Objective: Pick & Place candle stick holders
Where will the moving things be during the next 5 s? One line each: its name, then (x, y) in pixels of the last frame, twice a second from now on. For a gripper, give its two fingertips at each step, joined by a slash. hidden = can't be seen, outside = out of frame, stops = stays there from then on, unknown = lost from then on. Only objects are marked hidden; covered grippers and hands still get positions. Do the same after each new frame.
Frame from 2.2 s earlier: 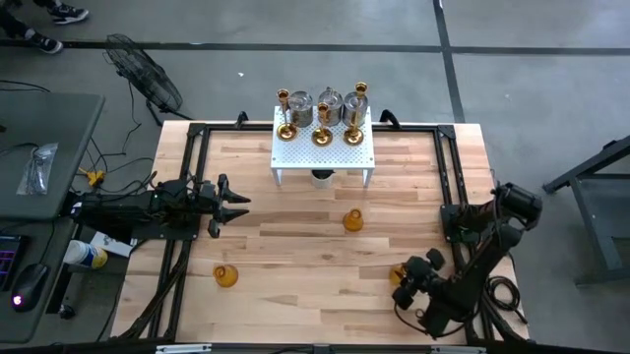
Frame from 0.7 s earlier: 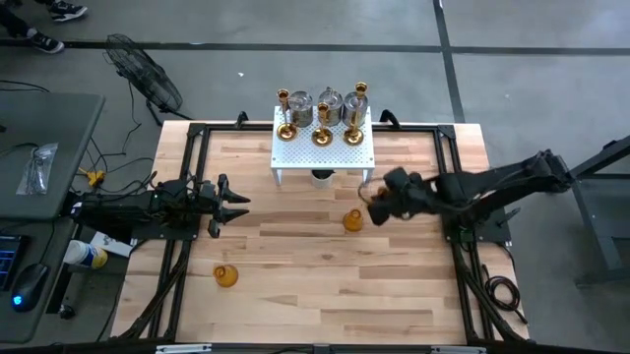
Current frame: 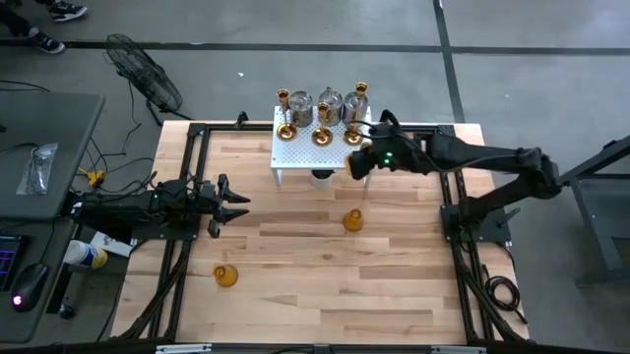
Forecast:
amber glass candle holder: (356, 161) (354, 158) (357, 153) (356, 151) (353, 151) (350, 151) (347, 150) stops
robot's right gripper: (354, 154)/(361, 150) (349, 151)/(357, 149) (350, 145)/(359, 143) (352, 143)/(360, 141) (347, 144)/(356, 142) (344, 144)/(352, 142) (340, 143)/(348, 140) (336, 143)/(344, 141) stops

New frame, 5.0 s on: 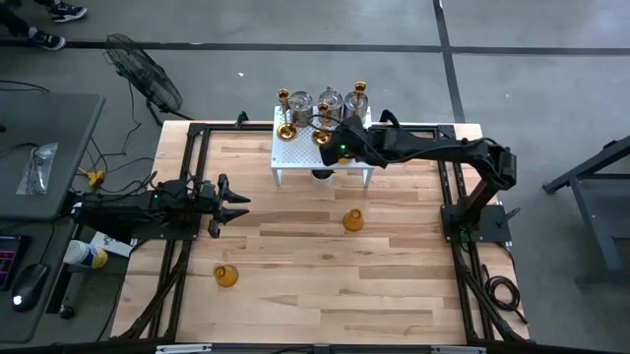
robot's right gripper: (333, 143)/(347, 138) (335, 140)/(348, 136) (332, 136)/(346, 132) (335, 131)/(349, 127) (331, 138)/(344, 133) (335, 132)/(348, 128) (347, 154)/(350, 152) (349, 169)/(349, 169) stops

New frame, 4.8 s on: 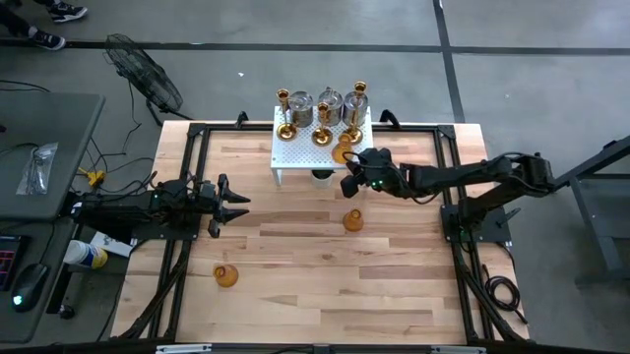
amber glass candle holder: (353, 220) (353, 220) (353, 220) (353, 220) (353, 220) (353, 221) (351, 221) (350, 221) (350, 221) (345, 219) (335, 216)
robot's right gripper: (346, 165)/(346, 165) (356, 179)/(356, 179) (374, 205)/(374, 205) (383, 228)/(383, 227) (371, 234)/(376, 222) (350, 233)/(358, 216) (345, 227)/(353, 210) (343, 226)/(350, 211) (344, 224)/(349, 212) (345, 222)/(348, 214) (338, 222)/(341, 215)

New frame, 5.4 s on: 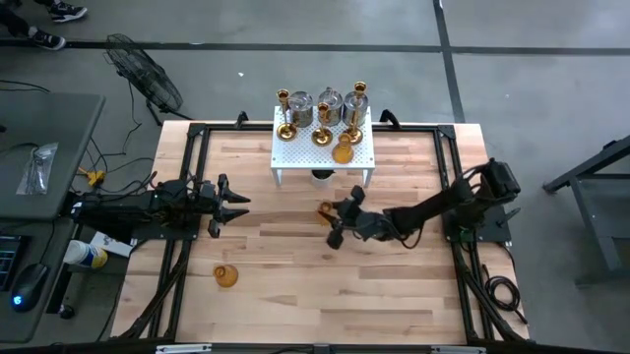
amber glass candle holder: (327, 213) (317, 185) (316, 158) (318, 153) stops
robot's right gripper: (320, 212)/(323, 206) (305, 177)/(310, 171) (311, 150)/(317, 145) (314, 145)/(320, 140) (312, 144)/(318, 140) (312, 144)/(318, 140) (308, 145)/(320, 137) (308, 147)/(320, 138) (307, 150)/(319, 141) stops

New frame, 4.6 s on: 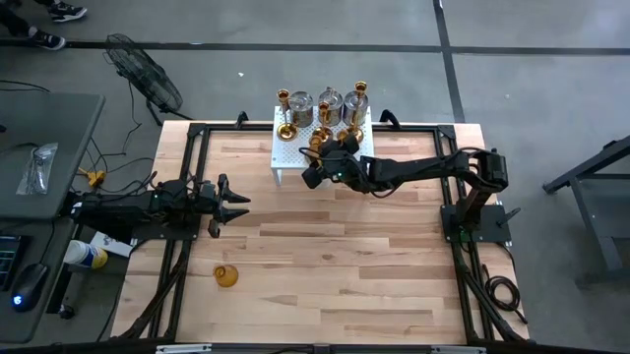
robot's right gripper: (308, 154)/(320, 144) (308, 155)/(320, 145) (310, 156)/(322, 147) (311, 159)/(322, 148) (311, 161)/(323, 151) (316, 165)/(327, 154) (320, 194)/(327, 181) (337, 214)/(341, 202) (346, 218)/(348, 212) (355, 221)/(355, 220) (373, 219)/(373, 219)

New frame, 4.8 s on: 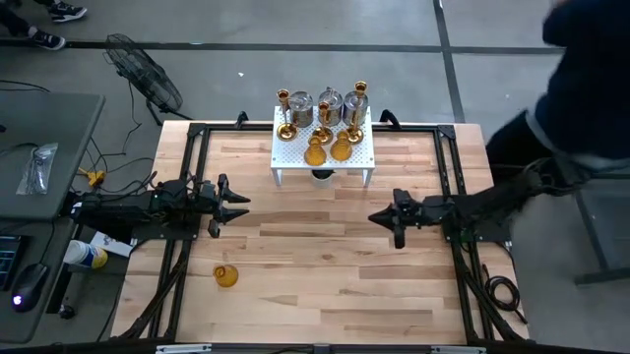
robot's left gripper: (250, 202)/(249, 212) (250, 202)/(249, 212) (250, 202)/(249, 212) (250, 202)/(249, 212) (250, 202)/(249, 212) (250, 202)/(249, 212) (250, 202)/(249, 212) (250, 202)/(249, 212) (247, 203)/(245, 213) (245, 213)/(238, 231) (221, 233)/(218, 249)
robot's right gripper: (367, 219)/(367, 219) (379, 222)/(379, 222) (389, 223)/(389, 223) (392, 220)/(392, 220) stops

